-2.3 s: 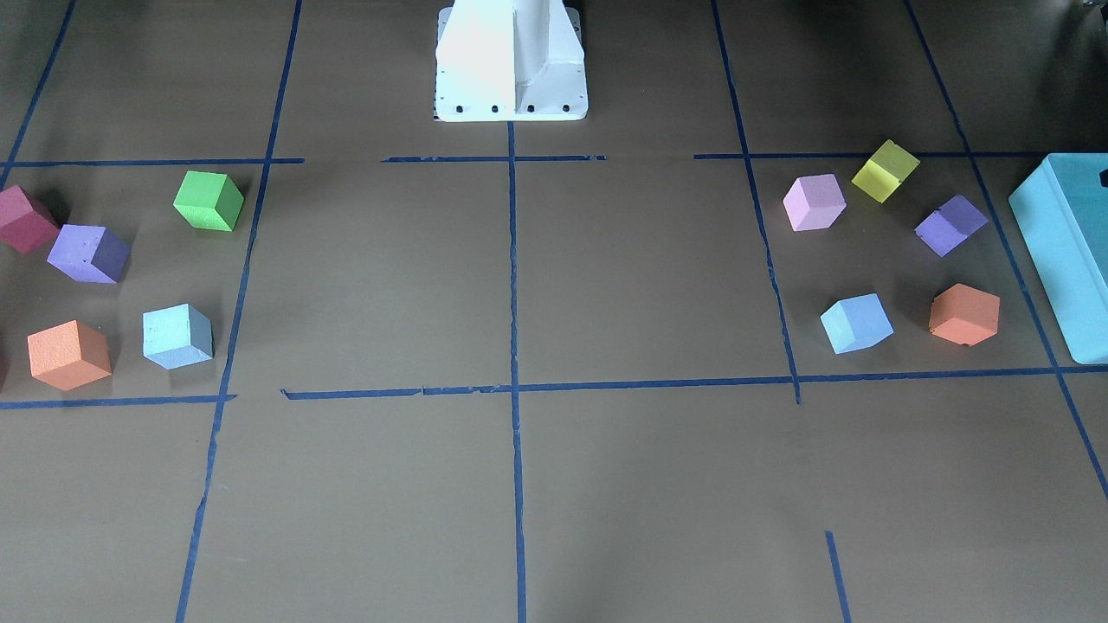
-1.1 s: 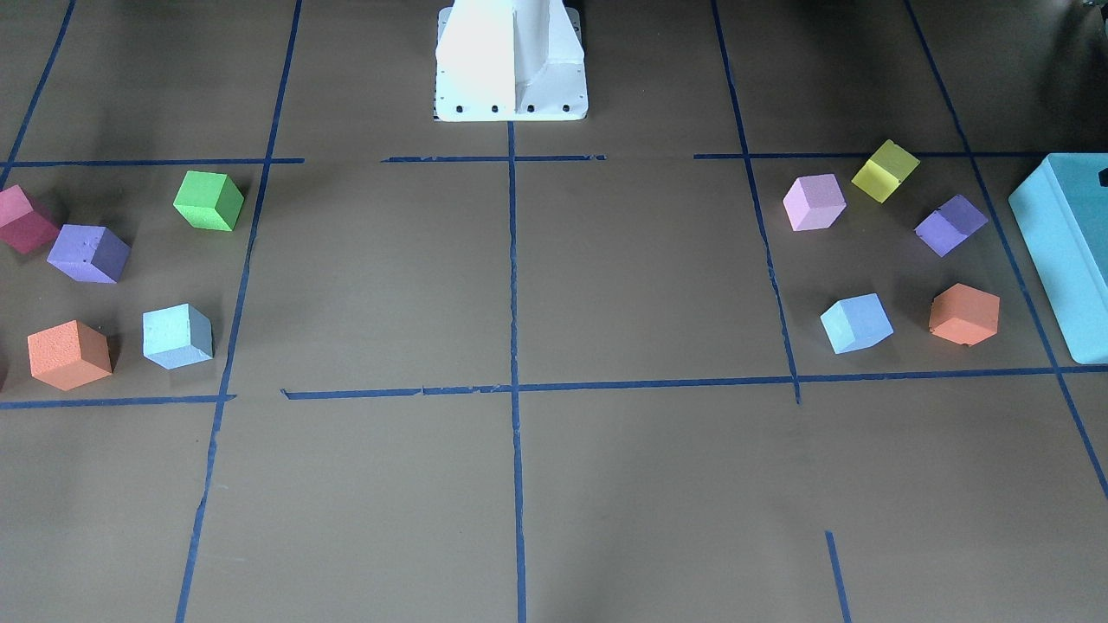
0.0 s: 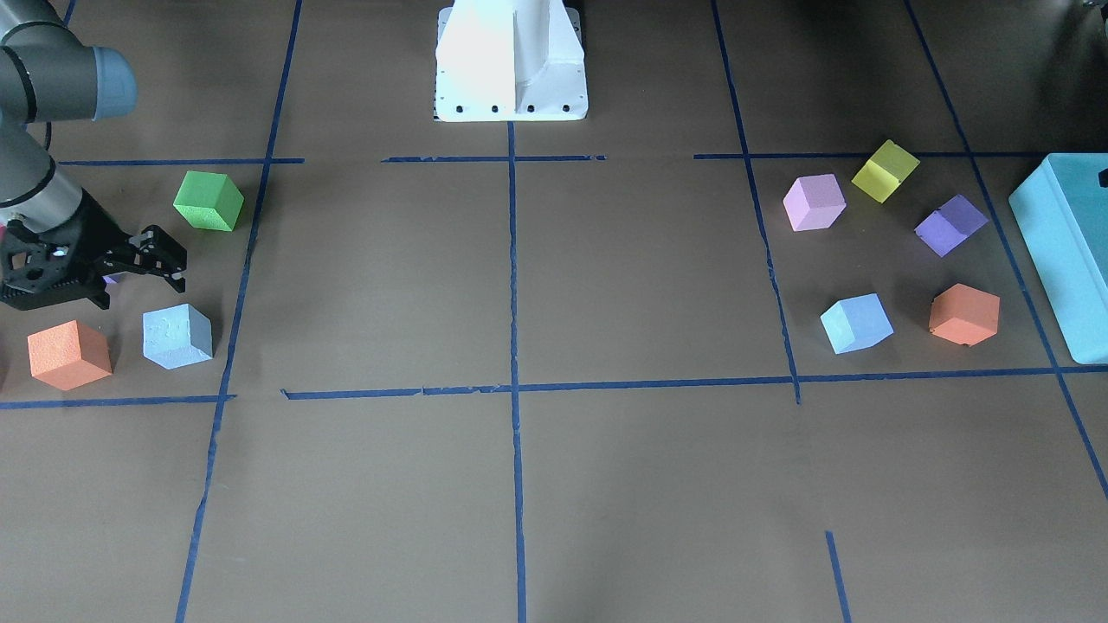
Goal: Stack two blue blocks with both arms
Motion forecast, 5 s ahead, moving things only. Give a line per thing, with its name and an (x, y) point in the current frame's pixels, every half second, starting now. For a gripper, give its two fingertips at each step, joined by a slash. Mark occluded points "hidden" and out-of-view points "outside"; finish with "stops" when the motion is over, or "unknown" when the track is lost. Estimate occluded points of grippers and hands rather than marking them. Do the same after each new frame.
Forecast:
light blue block: (177, 336) (177, 336) (209, 336) (246, 337) (284, 337) (426, 327) (500, 325) (512, 329) stops
robot's right gripper: (181, 288)/(112, 303) (201, 307)/(134, 322) (212, 323)/(147, 336) (215, 331)/(173, 340) (312, 331)/(273, 335) (465, 322)/(427, 319) (525, 325)/(489, 322) (548, 327)/(491, 323) (548, 310)/(483, 307) (428, 301)/(353, 304) (182, 295)/(97, 316)

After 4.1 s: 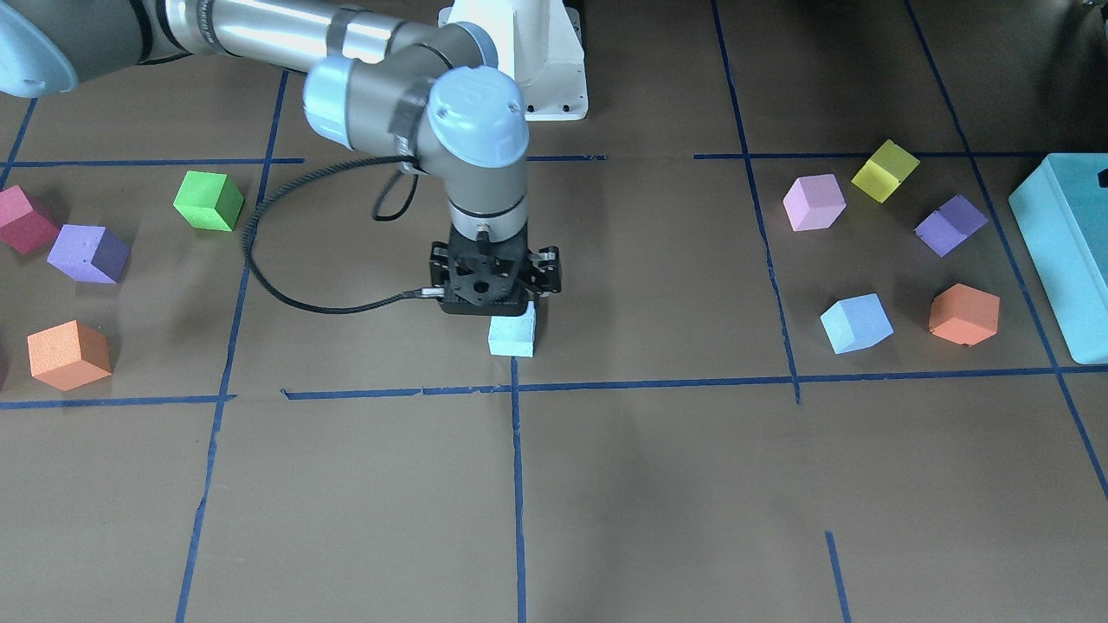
light blue block: (857, 324) (857, 324) (857, 324) (857, 324) (857, 324) (857, 324) (857, 324) (855, 324) (843, 327) (831, 330) (781, 327)
robot's left gripper: outside/(1099, 183) outside/(1101, 184) outside/(1103, 189) outside outside/(1094, 225) (1008, 271)/(946, 264) (940, 299)/(883, 305) (892, 314)/(837, 320) (880, 319)/(826, 326) (865, 327)/(830, 331) (803, 337)/(768, 337)
robot's right gripper: (531, 303)/(463, 300) (364, 303)/(286, 311) (108, 279)/(22, 304) outside outside stops

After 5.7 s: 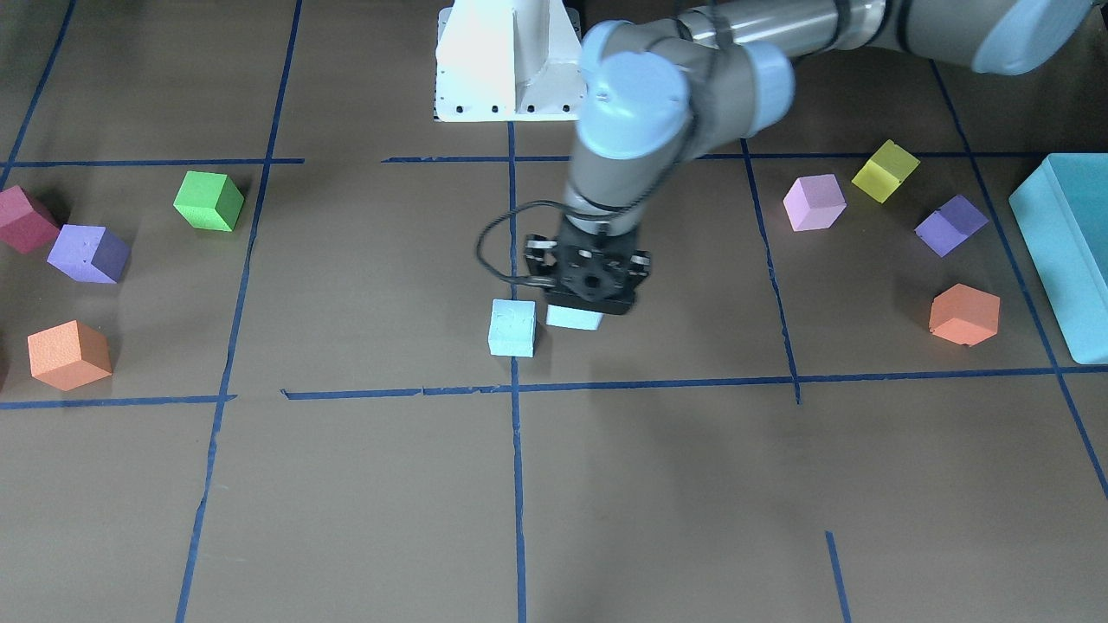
light blue block: (576, 301) (544, 306) (512, 311) stops
robot's left gripper: (597, 304)/(558, 298) (539, 307)/(501, 300) (534, 325)/(497, 319) (530, 324)/(493, 318) (531, 321)/(491, 314) (540, 316)/(475, 304) (594, 301)/(523, 287) (821, 280)/(749, 261) (1075, 238)/(1000, 215) outside/(1096, 196) outside

